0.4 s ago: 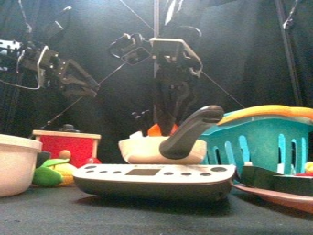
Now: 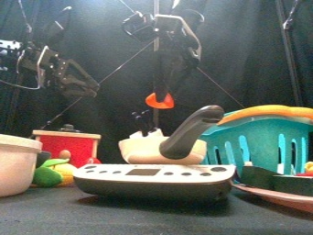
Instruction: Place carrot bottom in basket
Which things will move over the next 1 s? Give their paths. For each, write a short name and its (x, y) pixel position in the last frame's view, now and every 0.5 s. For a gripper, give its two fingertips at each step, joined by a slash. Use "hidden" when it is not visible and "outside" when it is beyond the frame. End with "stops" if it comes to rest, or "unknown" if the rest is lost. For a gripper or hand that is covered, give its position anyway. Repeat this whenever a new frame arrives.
orange toy carrot piece: (160, 101) (186, 104) hidden
right gripper: (159, 102)/(164, 98) (184, 103)/(193, 102) (211, 126)/(220, 124)

